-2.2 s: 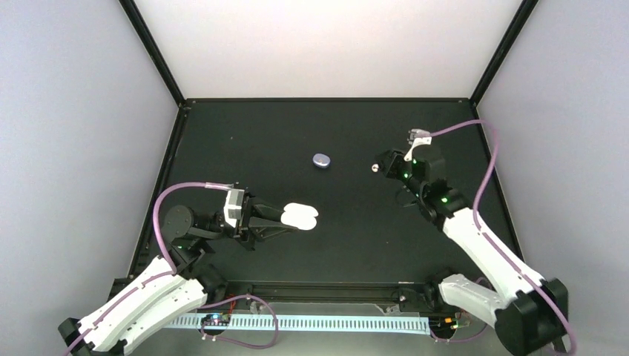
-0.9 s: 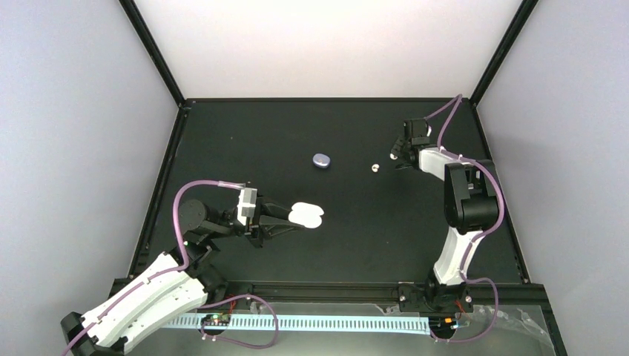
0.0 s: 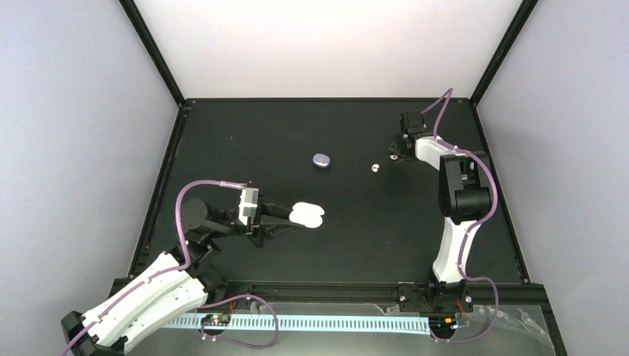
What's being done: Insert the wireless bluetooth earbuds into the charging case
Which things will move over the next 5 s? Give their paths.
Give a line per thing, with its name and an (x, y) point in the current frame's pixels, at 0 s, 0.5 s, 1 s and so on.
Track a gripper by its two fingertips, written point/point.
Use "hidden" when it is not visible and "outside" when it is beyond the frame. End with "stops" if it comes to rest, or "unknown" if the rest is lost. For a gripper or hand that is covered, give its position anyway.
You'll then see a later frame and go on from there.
white earbud: (375, 168) (375, 168) (373, 169) (371, 176) (358, 192) (357, 207) (348, 209) (340, 210) (340, 210) hidden hidden
right gripper: (389, 148)/(397, 162) (377, 152)/(385, 165) (370, 161)/(378, 169) (368, 172)/(376, 180) (358, 188)/(372, 200) (359, 203)/(364, 210) (357, 204)/(360, 209) (353, 202)/(356, 208) (332, 203)/(355, 217) (333, 206)/(355, 218) (334, 209)/(355, 219)

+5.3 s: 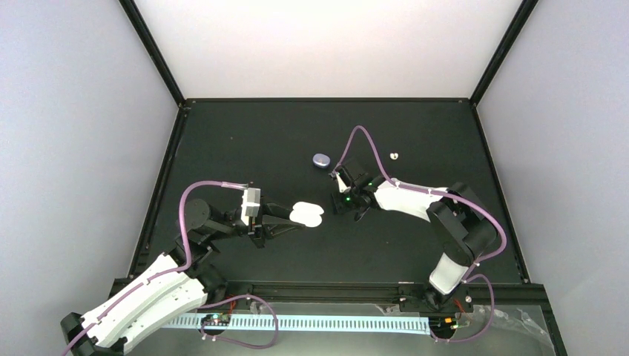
white charging case: (307, 214) (307, 214) (307, 214) (306, 216) (308, 220) (312, 224) (312, 227) (311, 226) (309, 222) (308, 217) (307, 215)
white earbud: hidden hidden hidden (355, 201) (355, 216) (341, 234) (323, 238) (319, 234) (317, 230) (315, 226) hidden
right gripper: (334, 211)/(355, 220) (340, 210)/(357, 218) (342, 210)/(358, 218) (353, 202)/(362, 210) (358, 214)/(360, 220) (344, 230)/(345, 236) (326, 234)/(327, 239) (323, 229)/(324, 234) (321, 225)/(322, 230) (319, 221)/(320, 226) (320, 218)/(321, 223)

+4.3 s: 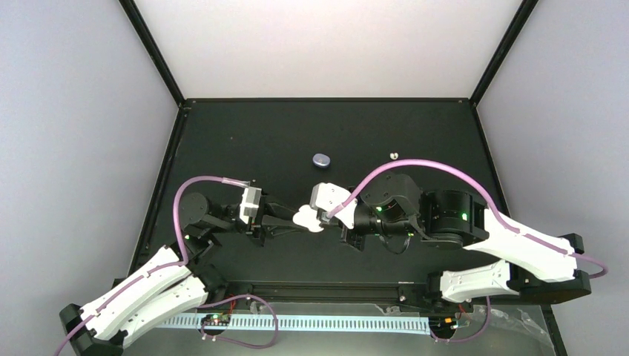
right gripper: (319, 222)/(320, 227) (319, 218)/(320, 223) (323, 218)/(324, 223) (337, 208)/(343, 215) (318, 222)/(323, 231) (306, 210)/(304, 228) (309, 212)/(304, 229) (316, 213)/(308, 228) stops

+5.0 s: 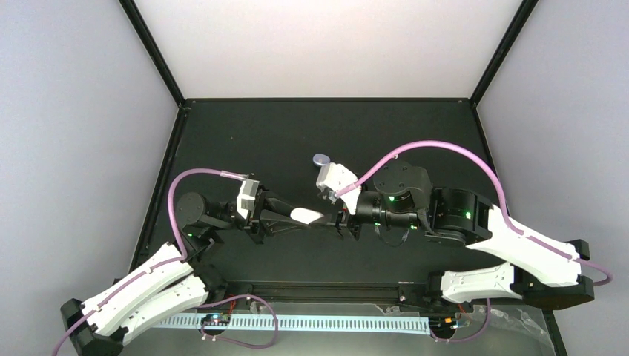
right gripper: (320, 213)/(309, 223) (313, 215)/(313, 219) (314, 208)/(315, 212) (354, 168)/(359, 177) (378, 149)/(383, 163) (394, 142)/(397, 160) (393, 143)/(397, 158) (391, 144)/(397, 156) (388, 145)/(396, 156) (382, 156)/(392, 165) (379, 160)/(389, 166)

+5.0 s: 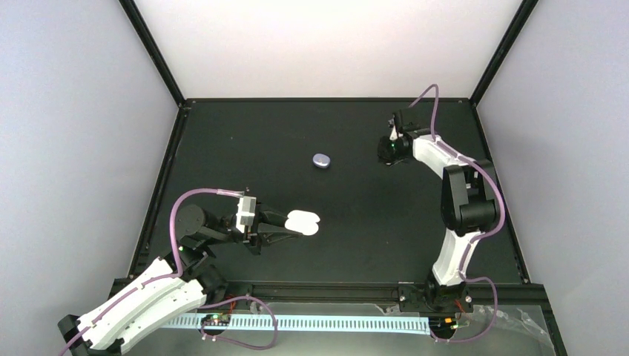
white earbud: (388, 161) (388, 161) (388, 161) (388, 161) (388, 161) (387, 160) (382, 163) (374, 181) (357, 215) stops
right gripper: (379, 159)/(389, 165) (388, 155)/(393, 164) (388, 154)/(394, 164) (387, 154)/(393, 163) (385, 154)/(392, 162) (382, 155)/(391, 163) (378, 158)/(386, 167) (371, 179)/(378, 187) (355, 211)/(362, 220) stops

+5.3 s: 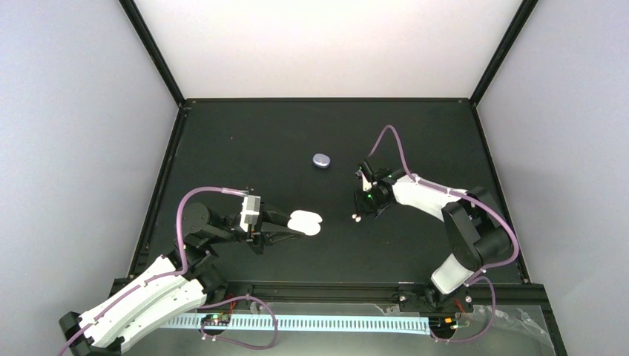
white charging case: (305, 222) (305, 222) (305, 222) (305, 222) (305, 220) (306, 215) (316, 206) (316, 205) (315, 207) (314, 210) hidden
white earbud: (312, 229) (312, 229) (312, 229) (311, 229) (311, 227) (311, 222) (322, 212) (322, 211) (321, 213) hidden hidden
white earbud: (357, 217) (356, 218) (355, 219) (356, 216) (366, 198) (380, 189) (368, 159) (355, 192) (337, 214) hidden hidden
left gripper: (303, 221)/(302, 235) (303, 221)/(302, 235) (303, 221)/(302, 235) (303, 221)/(302, 235) (303, 219)/(302, 233) (304, 214)/(303, 228) (314, 205)/(313, 218) (314, 205)/(313, 218) (313, 207)/(312, 219) (312, 211)/(311, 223) (312, 212)/(311, 225)
right gripper: (355, 212)/(362, 216) (354, 213)/(361, 217) (353, 214)/(360, 218) (354, 211)/(360, 216) (367, 195)/(370, 200) (385, 186)/(385, 192) (373, 157)/(373, 163) (360, 190)/(360, 196) (342, 212)/(342, 217) (322, 217)/(322, 223) (306, 216)/(306, 222)

